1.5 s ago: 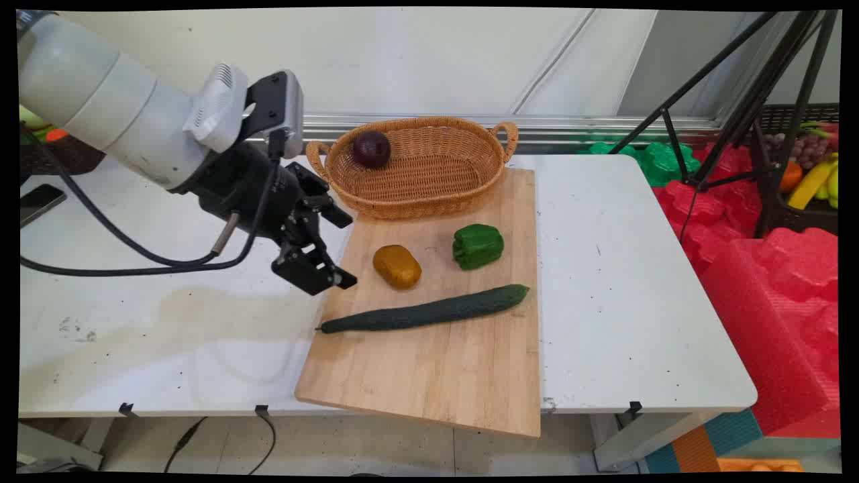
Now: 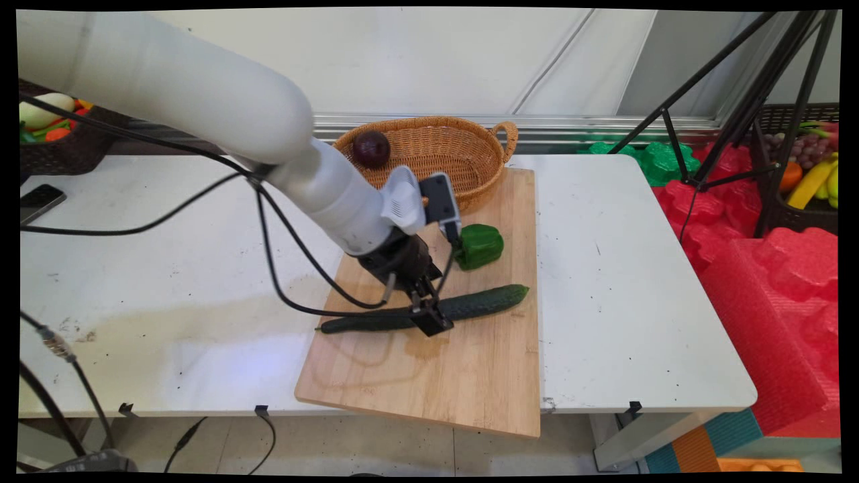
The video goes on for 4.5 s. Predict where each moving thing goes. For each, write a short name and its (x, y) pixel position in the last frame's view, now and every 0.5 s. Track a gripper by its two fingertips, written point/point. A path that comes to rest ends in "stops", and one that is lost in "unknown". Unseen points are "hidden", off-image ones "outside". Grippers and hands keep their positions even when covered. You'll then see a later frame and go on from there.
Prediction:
long dark green cucumber: (427, 314) (427, 314) (429, 317) (429, 289) (427, 238) (425, 187) (412, 142) (387, 125) (371, 136) (368, 151)
black robot gripper: (444, 329)/(438, 279) (459, 336)/(449, 288) (466, 336)/(457, 302) (469, 300)/(461, 275) (472, 244)/(463, 219) (475, 188)/(465, 162) (464, 136)/(454, 113) (437, 113)/(425, 94) (418, 129)/(406, 113) (411, 142)/(397, 127)

